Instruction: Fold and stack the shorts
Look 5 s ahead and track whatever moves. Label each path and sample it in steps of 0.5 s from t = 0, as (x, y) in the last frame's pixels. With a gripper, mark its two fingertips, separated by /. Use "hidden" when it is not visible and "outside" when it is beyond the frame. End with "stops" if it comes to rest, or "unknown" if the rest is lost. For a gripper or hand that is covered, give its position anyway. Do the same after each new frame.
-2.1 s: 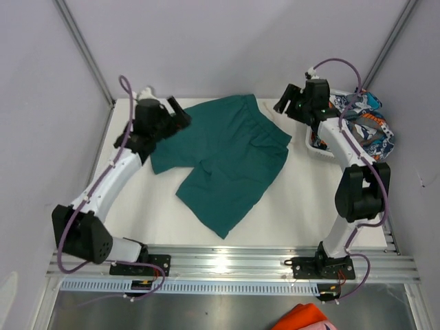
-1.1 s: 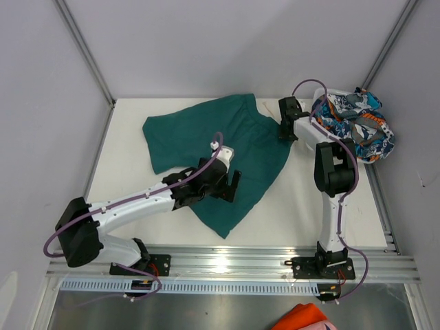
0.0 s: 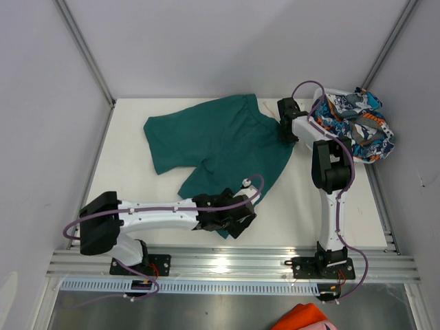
teal drawstring shorts: (223, 155) (223, 155) (219, 156) (216, 158) (214, 161) (212, 163) (214, 169) (216, 175) (220, 179) stops
robot's left gripper: (223, 211)/(238, 226) (221, 222)/(230, 232) (220, 234)/(220, 234) (203, 232)/(203, 232) (198, 236)/(198, 236) (197, 238)/(197, 238) (197, 239)/(197, 239) (199, 236)/(199, 236) (201, 226)/(201, 226) (200, 230)/(200, 230) (199, 231)/(199, 231)
robot's right gripper: (287, 141)/(289, 142) (287, 142)/(288, 142) (282, 153)/(283, 153) (284, 163)/(290, 164) (286, 169)/(292, 173) (280, 163)/(287, 169) (285, 166)/(285, 166) (290, 195)/(290, 196) (295, 179)/(295, 179) (270, 169)/(270, 169) (267, 170)/(267, 170)

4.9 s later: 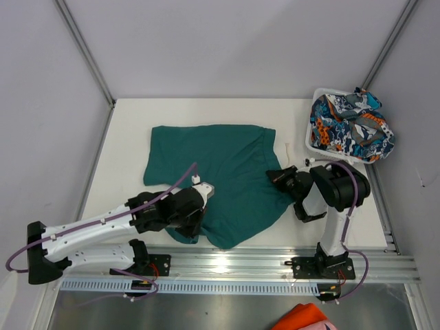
teal drawstring shorts: (220, 179) (219, 179) (218, 178) (218, 177) (218, 177) (218, 177) (219, 176) (224, 170) (224, 158) (216, 144) (214, 141)
robot's left gripper: (199, 231)/(199, 231) (198, 232)/(198, 232) (198, 232)/(198, 232) (197, 232)/(197, 232) (199, 231)/(199, 231) (199, 231)/(199, 231) (197, 230)/(197, 230) (195, 216)/(195, 216) (173, 181)/(173, 181) (168, 145)/(168, 145) (169, 150)/(169, 150)
robot's right gripper: (267, 171)/(267, 171) (267, 159)/(267, 159) (267, 162)/(267, 162) (267, 151)/(269, 153) (283, 176)/(291, 181) (289, 194)/(297, 200) (290, 194)/(290, 195) (303, 185)/(303, 185) (300, 150)/(300, 150) (290, 123)/(290, 123) (290, 133)/(290, 133)

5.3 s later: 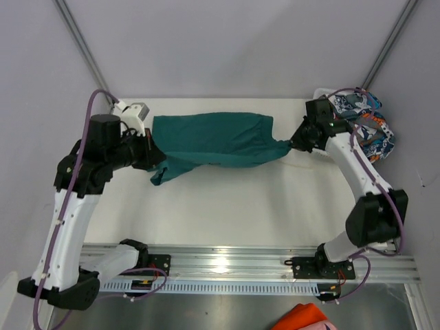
teal drawstring shorts: (214, 142) (219, 148) (223, 153) (228, 154) (232, 153) (235, 150) (236, 150) (236, 150) (212, 154) (198, 161) (191, 166)
robot's left gripper: (165, 156)/(165, 156) (167, 164)/(167, 164) (175, 129)/(175, 129) (177, 118)/(177, 118) (181, 118)/(181, 118) (173, 123)/(188, 119) (171, 124)/(187, 121) (176, 153)/(191, 148) (165, 143)/(179, 137) (164, 142)/(178, 136) (186, 148)/(200, 144)
robot's right gripper: (291, 145)/(291, 145) (299, 154)/(299, 154) (304, 155)/(304, 155) (304, 143)/(304, 143) (301, 137)/(301, 137) (296, 125)/(305, 138) (287, 125)/(297, 133) (268, 148)/(278, 151) (230, 171)/(239, 170) (217, 171)/(228, 171) (238, 179)/(244, 182)

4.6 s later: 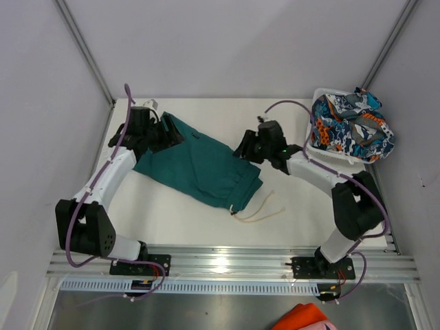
teal drawstring shorts: (197, 164) (189, 167) (190, 158) (190, 158) (190, 158) (190, 158) (187, 158) (184, 157) (182, 157) (179, 157) (176, 163)
robot's left gripper: (169, 145)/(184, 139) (199, 154)/(213, 152) (217, 180)/(233, 184) (230, 180)/(247, 187) (234, 182)/(252, 190) (230, 181)/(248, 190) (225, 183)/(243, 191) (232, 188)/(238, 191) (224, 188)/(238, 194) (218, 193)/(231, 199) (216, 191)/(227, 196)
robot's right gripper: (233, 155)/(241, 158) (238, 179)/(243, 182) (240, 159)/(248, 164) (257, 151)/(267, 156) (256, 160)/(266, 164) (253, 159)/(258, 161) (253, 160)/(255, 161) (250, 160)/(253, 161) (246, 163)/(250, 164) (245, 163)/(245, 163) (238, 173)/(238, 173)

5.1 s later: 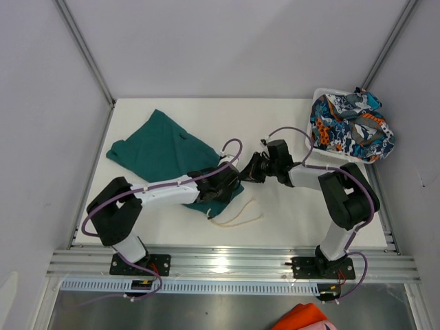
teal drawstring shorts: (175, 164) (170, 161) (166, 158) (166, 158) (167, 158) (168, 157) (170, 156) (171, 154) (167, 153) (164, 151) (163, 151)
robot's left gripper: (216, 191)/(227, 196) (213, 191)/(226, 196) (212, 191)/(225, 197) (207, 186)/(219, 192) (207, 189)/(220, 196) (205, 188)/(219, 196) (207, 188)/(219, 196) (208, 188)/(221, 195) (206, 185)/(219, 192) (207, 171)/(224, 177) (187, 168)/(204, 168)
robot's right gripper: (237, 177)/(237, 177) (235, 182)/(235, 182) (231, 169)/(231, 169) (232, 169)/(232, 169) (233, 168)/(233, 168) (233, 168)/(233, 168) (235, 170)/(235, 170) (236, 169)/(236, 169) (226, 162)/(226, 162) (222, 156)/(226, 158) (225, 163)/(240, 169)

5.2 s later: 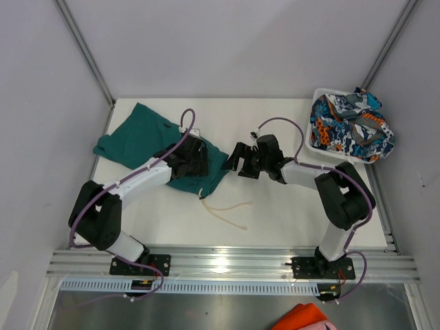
teal drawstring shorts: (163, 151) (163, 151) (163, 151) (163, 150) (163, 150) (163, 149) (163, 149) (166, 151) (191, 157) (217, 162) (221, 162)
robot's left gripper: (189, 171)/(205, 171) (189, 176)/(205, 175) (194, 182)/(207, 181) (196, 180)/(208, 179) (197, 180)/(208, 179) (197, 179)/(208, 178) (198, 179)/(209, 178) (200, 181)/(211, 181) (186, 165)/(201, 162) (195, 164)/(206, 160) (217, 162)/(220, 161)
robot's right gripper: (223, 167)/(238, 173) (218, 165)/(231, 169) (216, 167)/(226, 170) (209, 171)/(217, 174) (211, 174)/(218, 179) (208, 174)/(216, 181) (208, 170)/(215, 176) (216, 176)/(216, 176) (249, 175)/(249, 175) (269, 176)/(269, 176) (270, 161)/(270, 161)

